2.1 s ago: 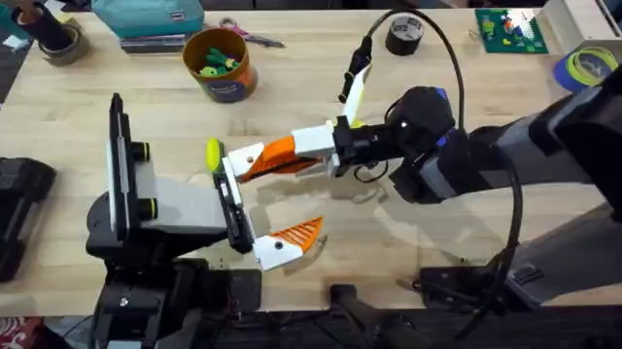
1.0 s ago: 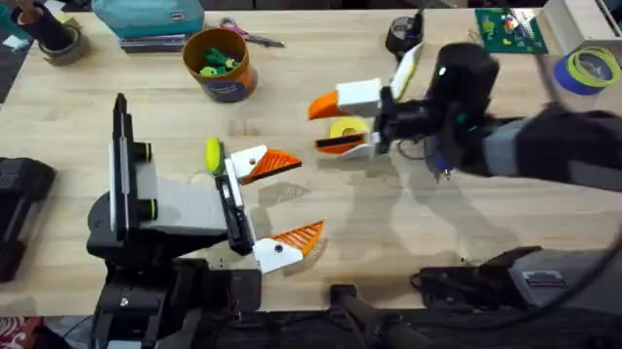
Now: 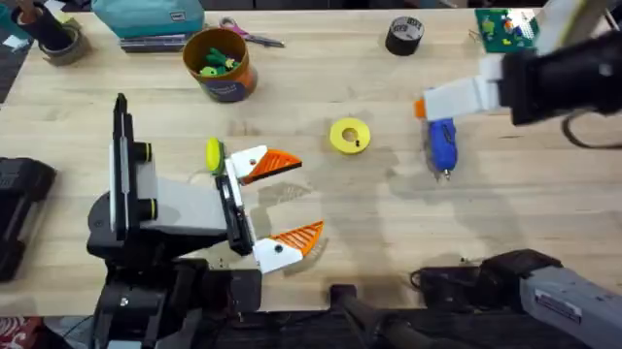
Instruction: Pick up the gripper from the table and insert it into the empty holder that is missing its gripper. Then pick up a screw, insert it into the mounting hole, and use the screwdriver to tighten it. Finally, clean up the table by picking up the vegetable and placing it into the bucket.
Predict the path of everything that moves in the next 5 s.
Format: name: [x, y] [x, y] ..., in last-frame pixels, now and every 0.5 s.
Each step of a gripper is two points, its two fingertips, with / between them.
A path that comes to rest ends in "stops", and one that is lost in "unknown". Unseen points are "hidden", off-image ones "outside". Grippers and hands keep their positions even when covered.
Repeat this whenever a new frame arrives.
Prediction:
right gripper: [416, 115]/[433, 128] [407, 135]/[423, 141] [399, 155]/[412, 155] [383, 162]/[395, 158] [363, 159]/[374, 154] [350, 158]/[362, 152] [349, 157]/[360, 149] [349, 155]/[361, 146] [350, 154]/[361, 143] [352, 152]/[361, 142] [353, 149]/[360, 142]

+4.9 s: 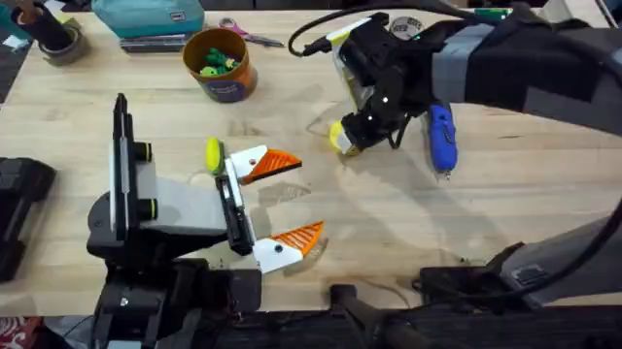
small black screw: hidden hidden [350, 135] [364, 82] [379, 54] hidden hidden hidden hidden hidden hidden
right gripper: [353, 150]/[361, 142] [356, 145]/[359, 142] [348, 135]/[351, 133] [362, 81]/[365, 79] [377, 52]/[380, 51] [352, 69]/[355, 68] [324, 88]/[327, 87] [302, 112]/[305, 111] [282, 137]/[285, 137] [276, 153]/[279, 152] [274, 158]/[277, 157]

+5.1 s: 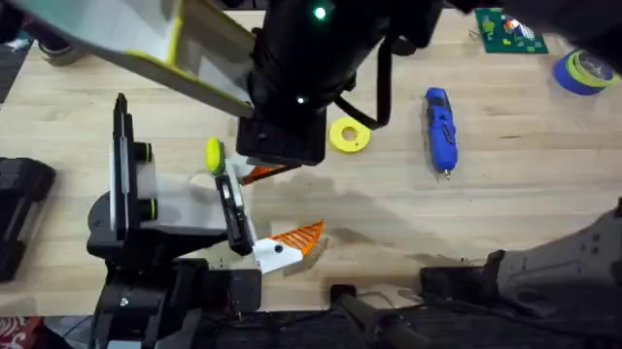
right gripper: [274, 158]/[277, 157] [266, 156]/[269, 155] [258, 159]/[260, 158] [253, 160]/[256, 159] [253, 160]/[256, 159] [252, 161]/[255, 160] [252, 162]/[255, 161] [252, 162]/[255, 161] [251, 166]/[254, 158] [249, 176]/[255, 151] [248, 186]/[257, 143]

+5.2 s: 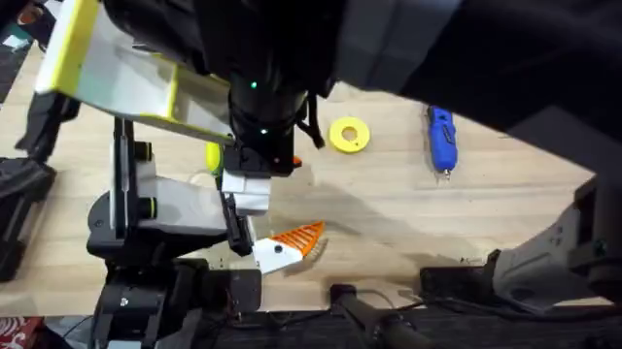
orange and white gripper finger: [263, 163] [263, 163] [263, 163] [263, 163] [266, 169] [269, 180] [273, 190] stops
small black screw: hidden [253, 162] [253, 162] [253, 162] [254, 168] [257, 179] [260, 190] stops
left gripper: [302, 163]/[324, 221] [302, 163]/[324, 221] [302, 163]/[324, 221] [302, 163]/[324, 221] [304, 169]/[321, 214] [308, 179]/[317, 203] [312, 189]/[313, 191] stops
right gripper: [247, 190]/[258, 141] [275, 163]/[266, 134] [328, 164]/[334, 97] [360, 176]/[350, 110] [372, 180]/[357, 116] [372, 179]/[359, 117] [372, 178]/[362, 118] [413, 137]/[426, 105] [454, 96]/[489, 91] [451, 87]/[502, 89] [426, 109]/[476, 106]

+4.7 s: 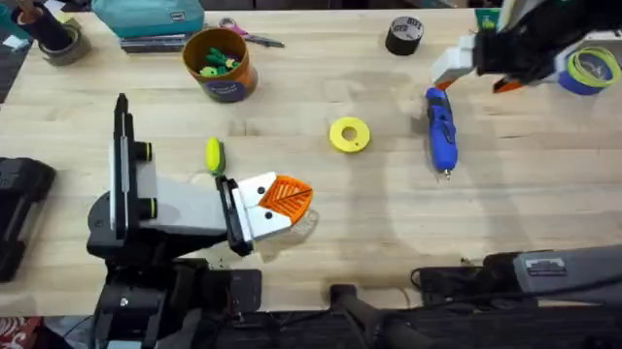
blue electric screwdriver: [441, 131] [441, 131] [441, 131] [442, 131] [443, 131] [450, 100] [457, 62] [442, 2] [358, 1] [289, 0] [252, 3]
right gripper: [437, 92]/[493, 92] [418, 120]/[466, 115] [412, 120]/[460, 116] [421, 121]/[457, 118] [430, 122]/[454, 119] [440, 85]/[462, 82] [451, 38]/[473, 36] outside outside outside outside

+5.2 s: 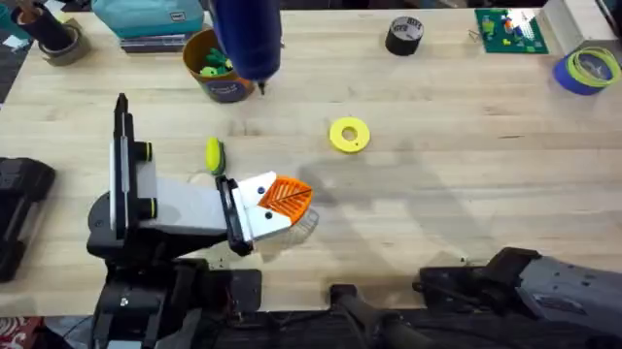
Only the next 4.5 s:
blue electric screwdriver: [243, 6] [239, 32] [236, 50] [228, 64] [228, 78] [225, 85] [221, 93] [217, 99] [215, 102] [217, 107]
right gripper: outside outside [182, 0]/[203, 0] [177, 16]/[199, 2] [194, 54]/[212, 8] [196, 79]/[210, 29] [198, 103]/[209, 51] [199, 123]/[208, 68] [197, 122]/[207, 70] [198, 127]/[208, 74]

